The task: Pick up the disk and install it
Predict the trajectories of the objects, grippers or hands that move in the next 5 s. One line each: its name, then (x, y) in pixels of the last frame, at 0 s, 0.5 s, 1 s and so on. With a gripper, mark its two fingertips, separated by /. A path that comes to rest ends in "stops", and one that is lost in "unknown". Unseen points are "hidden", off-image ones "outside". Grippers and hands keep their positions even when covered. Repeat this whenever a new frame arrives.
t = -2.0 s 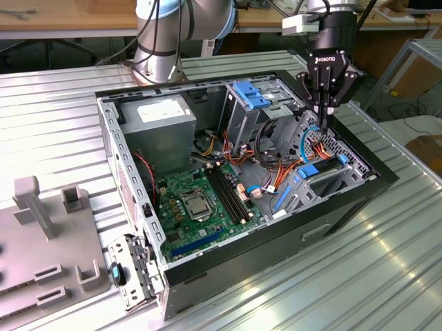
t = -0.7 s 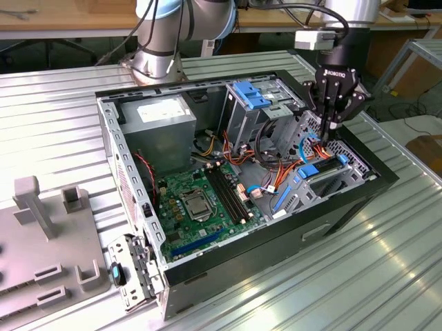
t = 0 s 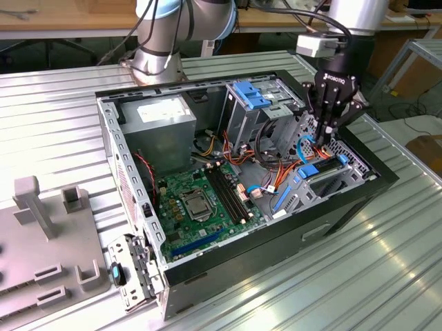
gripper: (320, 141)/(323, 142) (321, 142)/(323, 144) (320, 142)/(323, 144) (324, 147)/(327, 149) (325, 150)/(328, 152) (326, 151)/(329, 153) (326, 151)/(329, 153) stops

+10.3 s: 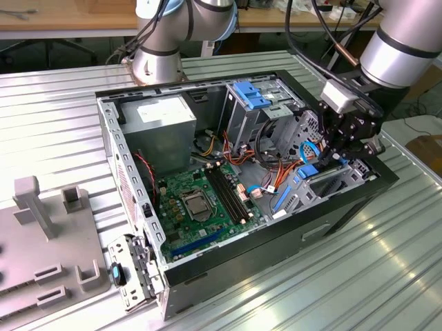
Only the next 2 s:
gripper: (324, 160)/(327, 163) (322, 159)/(325, 163) (323, 156)/(328, 161) (327, 150)/(332, 156) (330, 152)/(331, 152)

